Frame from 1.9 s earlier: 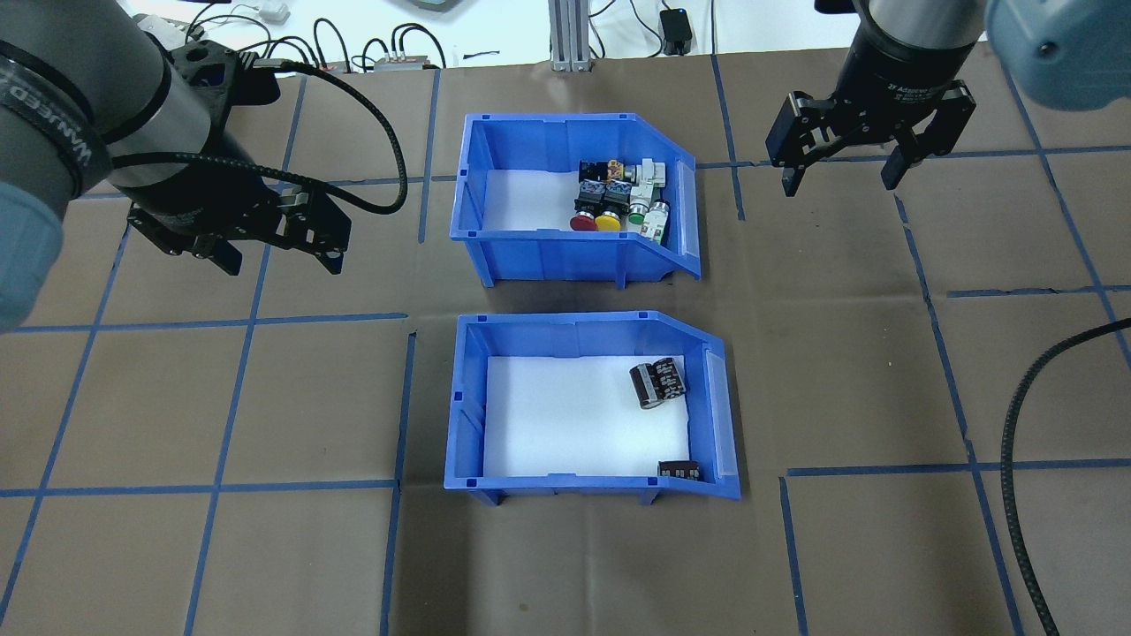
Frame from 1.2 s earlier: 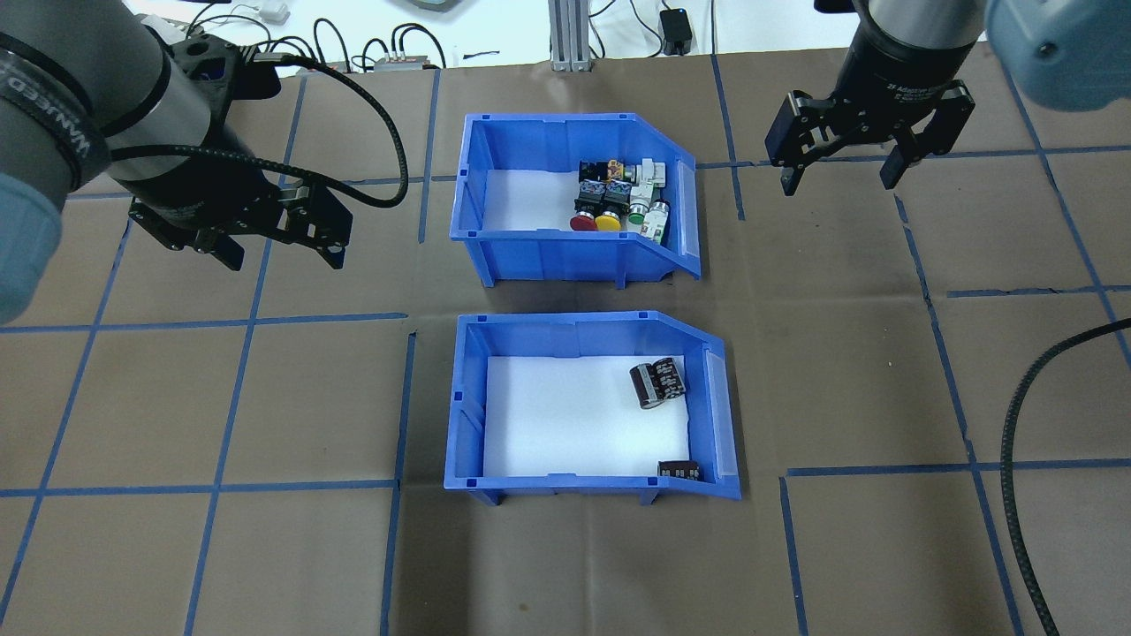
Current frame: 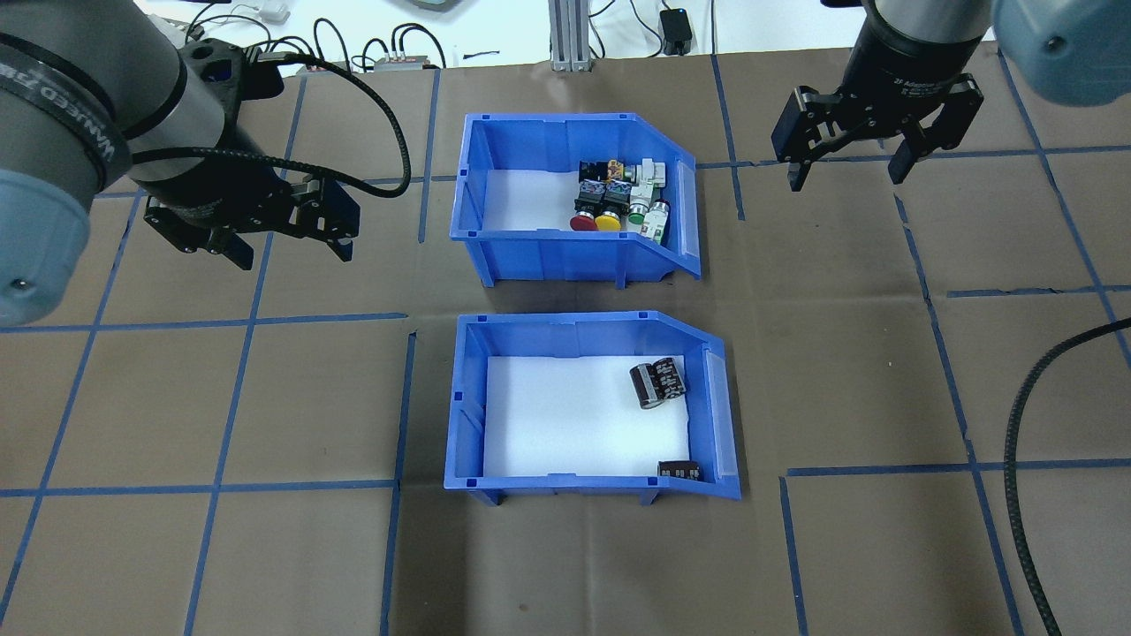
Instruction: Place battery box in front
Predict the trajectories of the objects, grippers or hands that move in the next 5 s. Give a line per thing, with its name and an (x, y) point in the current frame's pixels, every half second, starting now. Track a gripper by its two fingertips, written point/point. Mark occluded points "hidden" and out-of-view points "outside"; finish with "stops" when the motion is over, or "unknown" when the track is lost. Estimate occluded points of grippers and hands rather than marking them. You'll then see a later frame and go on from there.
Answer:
blue bin with batteries: (590, 405) (590, 405) (590, 405) (590, 405) (590, 405) (590, 405) (590, 405) (590, 405) (592, 401) (591, 383) (566, 385)
blue bin with push buttons: (576, 200) (576, 200) (576, 200) (576, 200) (576, 200) (576, 200) (576, 200) (576, 200) (576, 200) (577, 192) (591, 157)
robot's left gripper: (254, 261)/(346, 253) (260, 277)/(349, 238) (345, 359)/(401, 281) (463, 526)/(482, 432) (530, 586)/(530, 492) (559, 572)/(551, 486) (562, 539)/(556, 461) (569, 518)/(565, 473) (575, 486)/(574, 482) (583, 460)/(583, 460) (552, 470)/(552, 470)
robot's right gripper: (797, 183)/(890, 177) (789, 161)/(875, 143) (743, 115)/(806, 76) (639, 121)/(679, 69) (574, 186)/(600, 128) (548, 226)/(562, 167) (522, 254)/(531, 195) (531, 272)/(538, 218) (537, 256)/(539, 236) (547, 239)/(547, 239) (561, 200)/(561, 200)

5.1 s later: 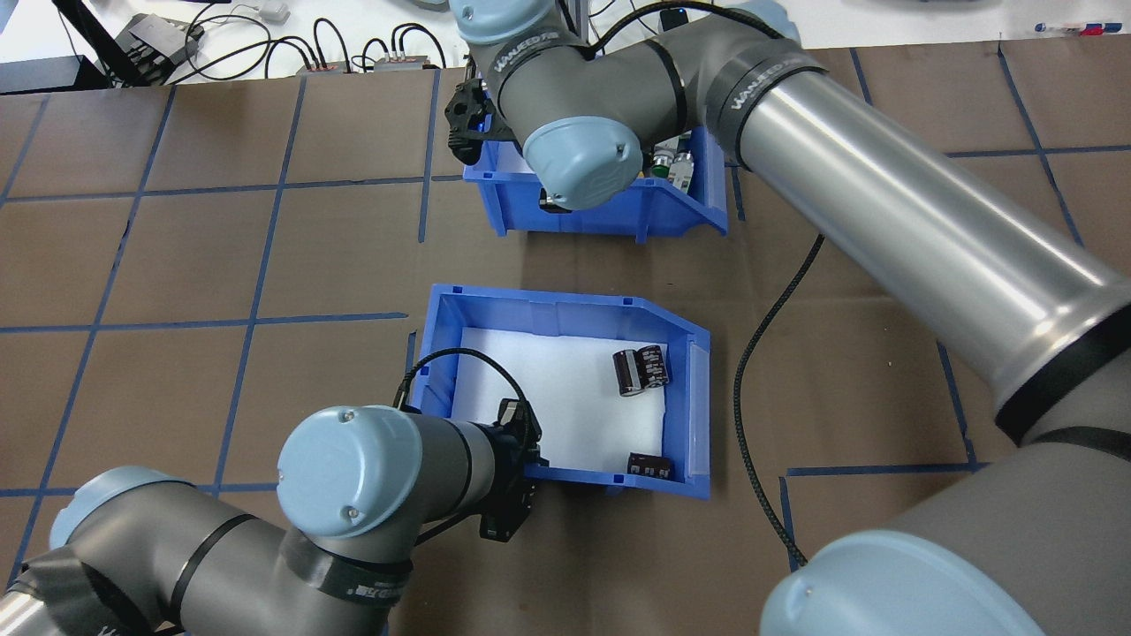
blue bin with batteries: (560, 387) (475, 352) (438, 276) (463, 215) (527, 160) (588, 139) (606, 168) (610, 184) stops
blue bin with push buttons: (594, 150) (684, 90) (799, 66) (892, 115) (943, 179) (956, 234) (949, 258) (940, 289) (930, 313) (879, 333) (812, 355)
robot's left gripper: (541, 470)/(541, 470) (436, 433)/(436, 433) (403, 347)/(403, 347) (428, 277)/(428, 277) (516, 209)/(517, 206) (580, 190)/(582, 169) (595, 210)/(599, 167) (590, 192)/(590, 143) (544, 191)/(559, 139) (430, 215)/(493, 165) (344, 246)/(430, 229)
robot's right gripper: (569, 190)/(569, 190) (660, 122)/(660, 122) (792, 97)/(792, 97) (913, 148)/(913, 148) (952, 228)/(952, 228) (968, 300)/(968, 300) (964, 326)/(964, 326) (956, 350)/(956, 350) (941, 384)/(941, 384) (883, 400)/(883, 400) (803, 427)/(803, 427)

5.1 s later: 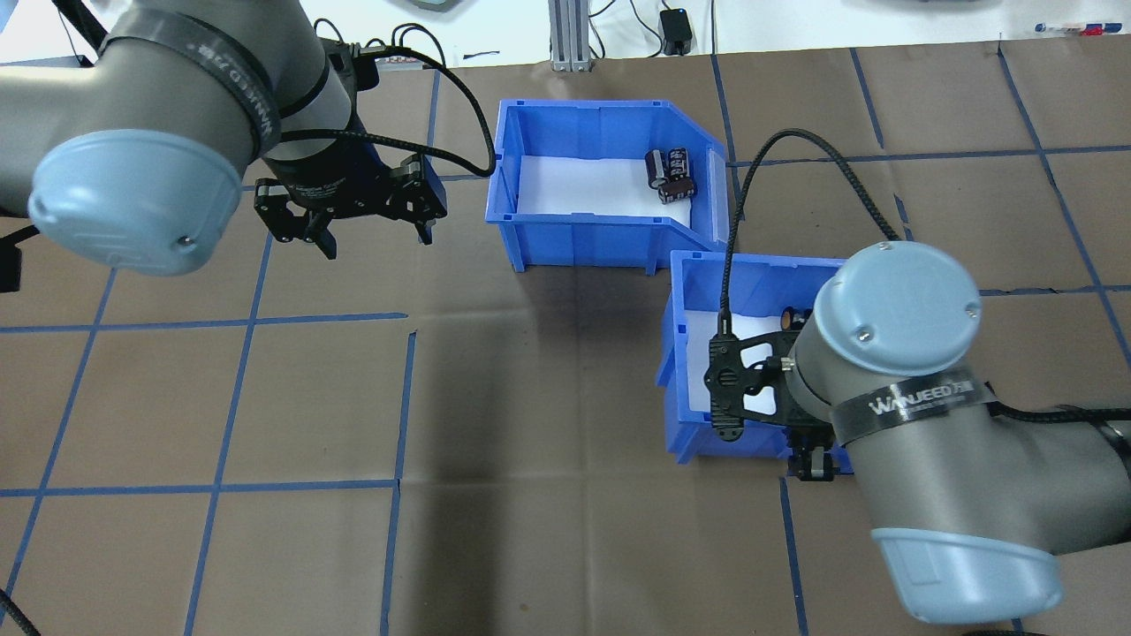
blue bin with push buttons: (802, 359) (731, 370) (679, 371) (663, 373) (652, 385) stops
robot's left gripper: (338, 251)/(426, 238) (321, 271)/(409, 275) (299, 280)/(387, 283) (291, 285)/(380, 287) (273, 284)/(364, 287) (263, 278)/(355, 283) (213, 292)/(315, 302) (216, 302)/(316, 312) (215, 302)/(315, 312) (217, 298)/(318, 308) (240, 302)/(337, 308)
robot's right gripper: (790, 430)/(790, 430) (707, 448)/(707, 448) (648, 445)/(648, 445) (634, 454)/(634, 448) (631, 496)/(628, 414) (634, 472)/(633, 388) (686, 413)/(699, 325) (765, 316)/(814, 247) (802, 248)/(889, 220) (797, 220)/(895, 223) (800, 228)/(899, 232)

